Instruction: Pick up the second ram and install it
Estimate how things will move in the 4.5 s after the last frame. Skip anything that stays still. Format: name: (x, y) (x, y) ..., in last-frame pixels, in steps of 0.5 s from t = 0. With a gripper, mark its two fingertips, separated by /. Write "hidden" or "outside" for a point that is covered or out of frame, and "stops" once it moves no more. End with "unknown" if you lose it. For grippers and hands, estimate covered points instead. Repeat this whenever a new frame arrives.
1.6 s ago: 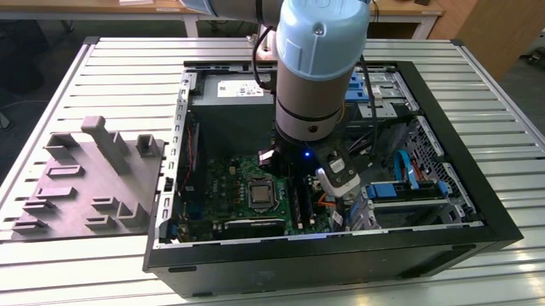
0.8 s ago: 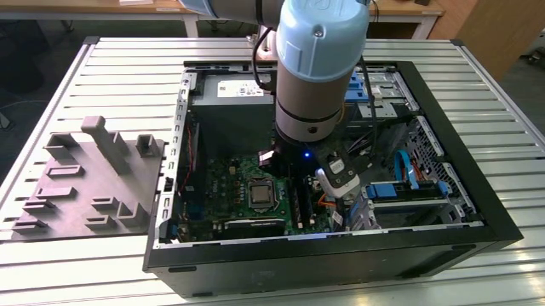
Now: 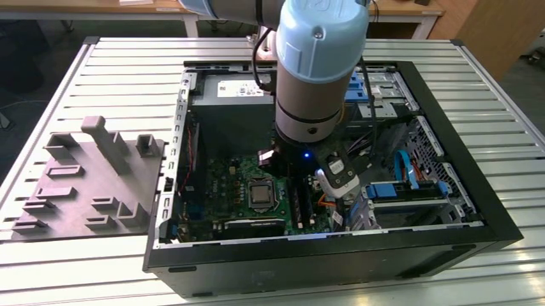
gripper: (298, 185)/(297, 185) (300, 185)/(295, 186) (300, 182)/(295, 182) (302, 176)/(296, 176) stops

